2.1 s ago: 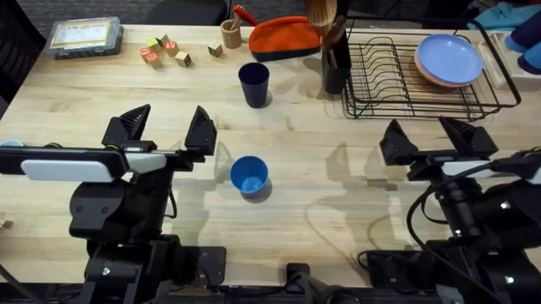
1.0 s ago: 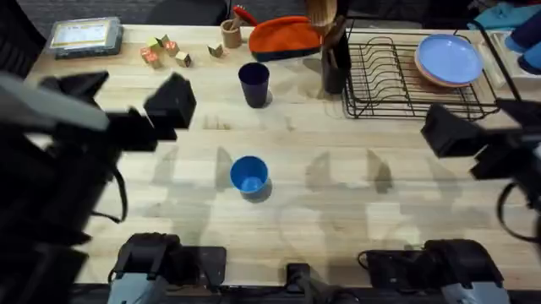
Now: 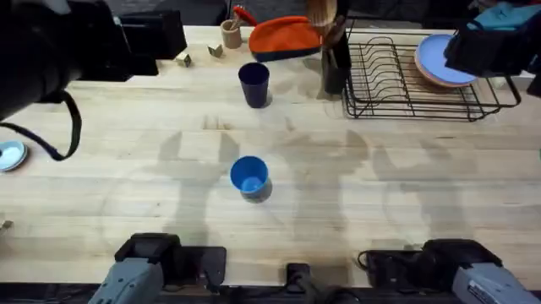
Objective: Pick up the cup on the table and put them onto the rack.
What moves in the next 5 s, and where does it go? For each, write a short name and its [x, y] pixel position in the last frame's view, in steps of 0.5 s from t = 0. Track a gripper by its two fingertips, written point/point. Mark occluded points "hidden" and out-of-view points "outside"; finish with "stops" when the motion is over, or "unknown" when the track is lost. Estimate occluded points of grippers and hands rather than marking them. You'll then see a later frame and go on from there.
blue plastic cup: [249, 177] [249, 177] [249, 177] [249, 177] [249, 177] [249, 177] [249, 177] [255, 176] [332, 99] [400, 50] [396, 56]
robot's right gripper: [455, 38]/[520, 37] [381, 55]/[426, 50] [300, 109]/[336, 90] [275, 135]/[309, 111] [256, 167]/[288, 133] [250, 168]/[280, 133] [251, 175]/[277, 144] [263, 158]/[263, 158] [349, 70]/[349, 70] [441, 34]/[441, 34] [415, 39]/[416, 39]

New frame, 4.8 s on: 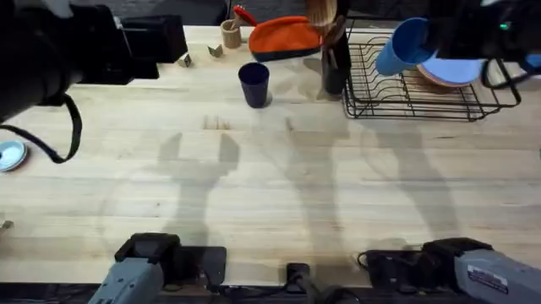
blue plastic cup: [406, 47] [381, 68] [374, 76] [371, 80] [368, 84] stops
robot's left gripper: [93, 26]/[163, 26] [93, 26]/[163, 27] [93, 26]/[163, 26] [94, 26]/[164, 27] [94, 26]/[164, 27] [94, 26]/[164, 27] [94, 26]/[164, 27] [94, 26]/[164, 27] [95, 26]/[164, 27] [150, 38]/[202, 33] [198, 44]/[241, 39]
robot's right gripper: [430, 35]/[430, 35] [398, 56]/[398, 56] [385, 73]/[385, 73] [380, 76]/[388, 77] [378, 76]/[390, 77] [377, 72]/[391, 73] [392, 45]/[415, 49] [419, 58]/[473, 66] [454, 54]/[517, 64] stops

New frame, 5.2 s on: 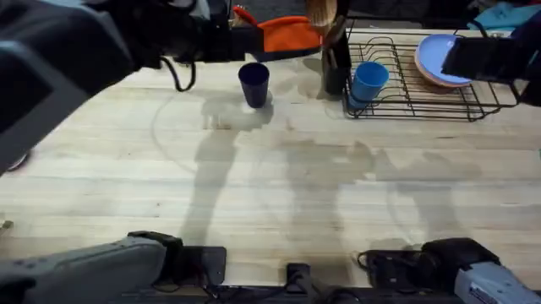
dark purple plastic cup: [254, 84] [254, 84] [254, 84] [252, 85] [248, 84] [248, 77] [250, 70] [274, 74] [315, 80] [348, 74] [377, 60]
robot's left gripper: [211, 49]/[251, 45] [211, 69]/[248, 67] [212, 79]/[248, 78] [221, 77]/[244, 76] [235, 76]/[235, 76] [230, 55]/[230, 55] [225, 49]/[225, 49] [260, 55]/[260, 55] [309, 63]/[309, 63] [328, 54]/[328, 54] [366, 32]/[366, 32]
robot's right gripper: [455, 54]/[517, 64] [455, 54]/[517, 64] [455, 54]/[517, 64] [455, 54]/[517, 65] [454, 54]/[517, 65] [454, 54]/[517, 65] [454, 54]/[517, 65] [454, 54]/[517, 65] [454, 54]/[517, 65] [454, 54]/[517, 65] [479, 74]/outside

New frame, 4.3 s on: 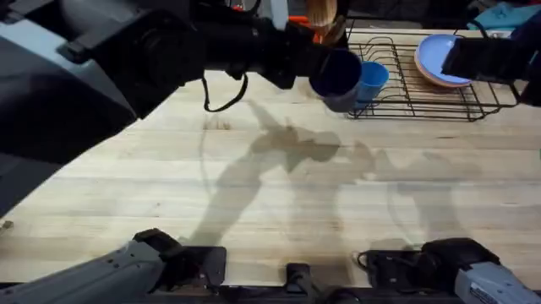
dark purple plastic cup: [336, 79] [365, 66] [394, 52] [407, 41] [397, 39] [388, 56] [382, 65] [379, 70] [375, 77] [372, 81] [370, 82]
robot's left gripper: [326, 56]/[326, 56] [356, 25]/[356, 25] [391, 30]/[391, 30] [402, 1]/[402, 1] [393, 10]/[393, 10] [383, 29]/[383, 29] [377, 42]/[377, 42] [377, 43]/[377, 43] [368, 58]/[368, 58] [366, 57]/[370, 59] [364, 57]/[372, 60]
robot's right gripper: [454, 54]/[517, 65] [457, 68]/[520, 79] [505, 82]/outside stops

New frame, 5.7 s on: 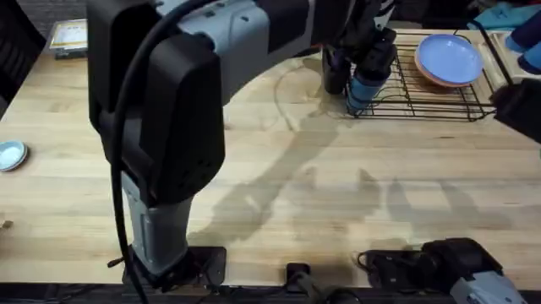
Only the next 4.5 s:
robot's left gripper: [361, 55]/[375, 61] [359, 54]/[378, 62] [359, 54]/[378, 62] [359, 56]/[376, 63] [368, 36]/[388, 43] [358, 21]/[394, 40] outside/[408, 14] [225, 2]/[279, 23] [128, 58]/[199, 79] [103, 84]/[176, 94]
robot's right gripper: [507, 83]/outside [507, 83]/outside [507, 83]/outside [507, 83]/outside [507, 83]/outside [507, 83]/outside [507, 83]/outside [508, 82]/outside [528, 52]/outside [444, 41]/[498, 51]

